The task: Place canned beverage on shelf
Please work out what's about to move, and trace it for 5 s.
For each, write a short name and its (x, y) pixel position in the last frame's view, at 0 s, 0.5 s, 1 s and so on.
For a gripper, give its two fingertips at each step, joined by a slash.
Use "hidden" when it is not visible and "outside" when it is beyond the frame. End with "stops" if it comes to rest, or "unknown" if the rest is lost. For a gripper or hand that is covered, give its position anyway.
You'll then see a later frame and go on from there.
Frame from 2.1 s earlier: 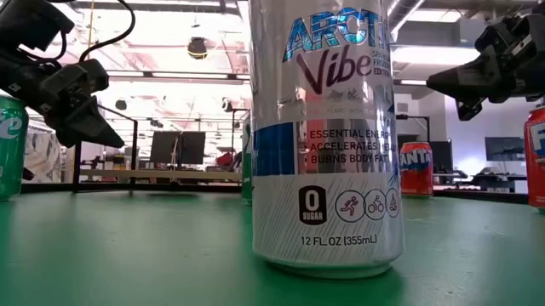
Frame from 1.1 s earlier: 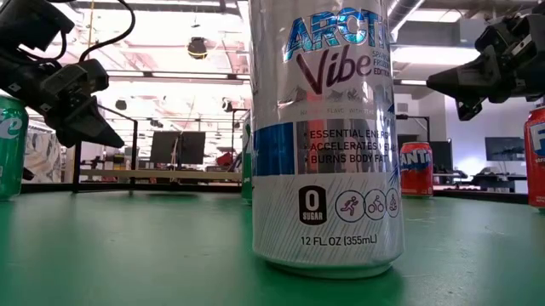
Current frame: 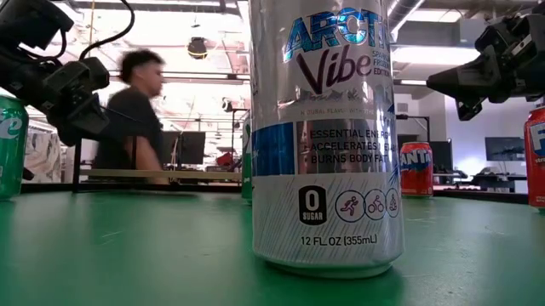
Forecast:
green Sprite can: (7, 148) (7, 148) (7, 148) (7, 148) (7, 148) (7, 148) (7, 148) (7, 148) (7, 148) (23, 118) (127, 93)
robot's left gripper: (124, 141)/(124, 141) (143, 113)/(143, 113) (175, 37)/(175, 37) (214, 38)/(214, 38) (120, 30)/(106, 14) (44, 56)/(2, 14) (25, 99)/outside (25, 117)/outside (16, 131)/outside (34, 109)/outside (157, 66)/(141, 55)
robot's right gripper: (424, 102)/(422, 105) (422, 91)/(420, 95) (410, 56)/(409, 60) (369, 26)/(368, 31) (327, 4)/(327, 9) (284, 23)/(285, 26) (283, 27)/(284, 30) (285, 32)/(286, 34) stops

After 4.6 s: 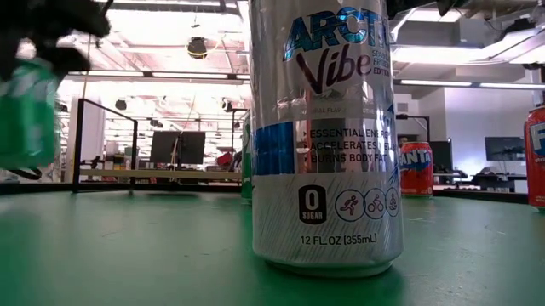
green Sprite can: (26, 114) (142, 90) (162, 107) (155, 126) (173, 129) (170, 131) (166, 135) (164, 139) (162, 140) stops
robot's left gripper: (50, 99)/(19, 79) (167, 69)/(153, 60) (164, 100)/(156, 97) (159, 115)/(155, 113) (175, 117)/(169, 117) (176, 117)/(170, 118) (177, 123)/(171, 121) (170, 128)/(163, 124) (169, 130)/(162, 125) (165, 138)/(159, 134) (178, 126)/(173, 122)
robot's right gripper: (288, 34)/(289, 37) (288, 31)/(289, 34) (295, 7)/(295, 11) (298, 4)/(298, 8) (308, 15)/(307, 19) (320, 22)/(319, 25) (323, 23)/(321, 27) (326, 25)/(324, 29) (325, 27)/(323, 30) stops

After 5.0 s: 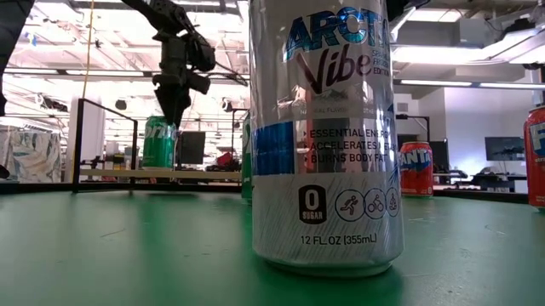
robot's left gripper: (178, 126)/(173, 122) (199, 46)/(197, 22) outside outside (160, 43)/(160, 43) (209, 105)/(209, 105) (194, 132)/(194, 132) (179, 134)/(179, 134) (167, 135)/(167, 135) (161, 135)/(161, 135) (157, 136)/(157, 136)
robot's right gripper: (323, 30)/(322, 33) (301, 21)/(301, 24) (224, 50)/(225, 53) (186, 104)/(186, 104) (204, 102)/(204, 102) (276, 27)/(277, 28) (302, 26)/(302, 27) (304, 28)/(305, 29) (308, 31)/(308, 31) stops

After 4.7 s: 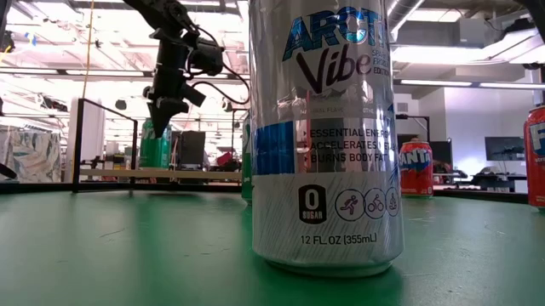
green Sprite can: (262, 157) (262, 157) (262, 157) (262, 157) (262, 157) (262, 157) (262, 157) (262, 157) (262, 157) (261, 145) (252, 132)
robot's left gripper: (159, 135)/(159, 135) (156, 136)/(156, 136) (158, 137)/(158, 137) (171, 129)/(171, 129) (213, 59)/(213, 59) (256, 46)/(254, 42) (276, 85)/(273, 70) (276, 104)/(272, 93) (275, 121)/(269, 115) (276, 137)/(270, 132) (273, 99)/(268, 91)
robot's right gripper: (311, 33)/(311, 34) (309, 30)/(310, 31) (313, 32)/(314, 34) (330, 25)/(330, 26) outside outside (379, 22)/(379, 23) (369, 51)/(368, 52) (367, 48)/(367, 49) (364, 42)/(364, 44) (362, 39)/(361, 40)

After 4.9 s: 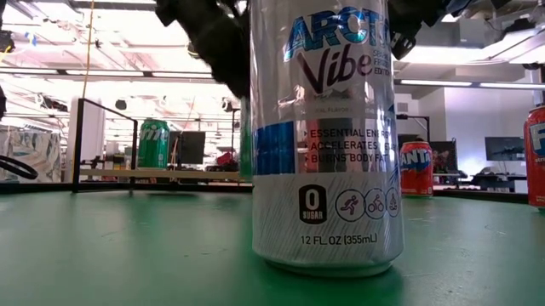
green Sprite can: (261, 135) (220, 119) (194, 119) (198, 135) (201, 139) (200, 139) (199, 139) (196, 139) (185, 139) (170, 139) (159, 139)
robot's left gripper: (277, 116)/(272, 109) (220, 88)/(214, 82) (202, 105)/(200, 99) (212, 127)/(209, 120) (213, 127)/(210, 119) (212, 129)/(207, 123) (230, 106)/(228, 99) (239, 116)/(241, 117) (219, 135)/(219, 135) (200, 138)/(200, 138) (186, 139)/(186, 139)
robot's right gripper: (363, 40)/(363, 42) (349, 21)/(348, 23) (315, 12)/(314, 14) (311, 4)/(311, 6) (309, 10)/(309, 12) (308, 12)/(308, 14) (309, 11)/(309, 12) (306, 20)/(306, 22) (306, 19)/(306, 20) stops

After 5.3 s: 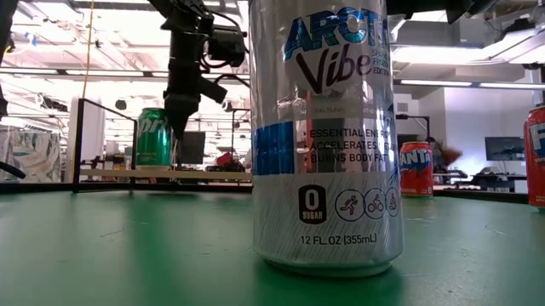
green Sprite can: (154, 139) (138, 139) (133, 139) stops
robot's left gripper: (179, 138)/(179, 138) (163, 139)/(163, 139) (160, 142)/(160, 142) (172, 132)/(172, 132) (215, 36)/(215, 36) (211, 39)/(211, 39) (216, 28)/(216, 28) (232, 19)/(232, 19) (231, 10)/(231, 10) (231, 12)/(231, 12) (227, 19)/(227, 19)
robot's right gripper: (307, 16)/(306, 17) (307, 16)/(306, 17) (306, 19)/(306, 21) (306, 19)/(306, 20) (310, 43)/(310, 44) (386, 88)/(386, 89) (521, 75)/(523, 76) (433, 106)/(435, 106) (403, 125)/(419, 127) (397, 158)/(425, 158) (392, 160)/(420, 161)

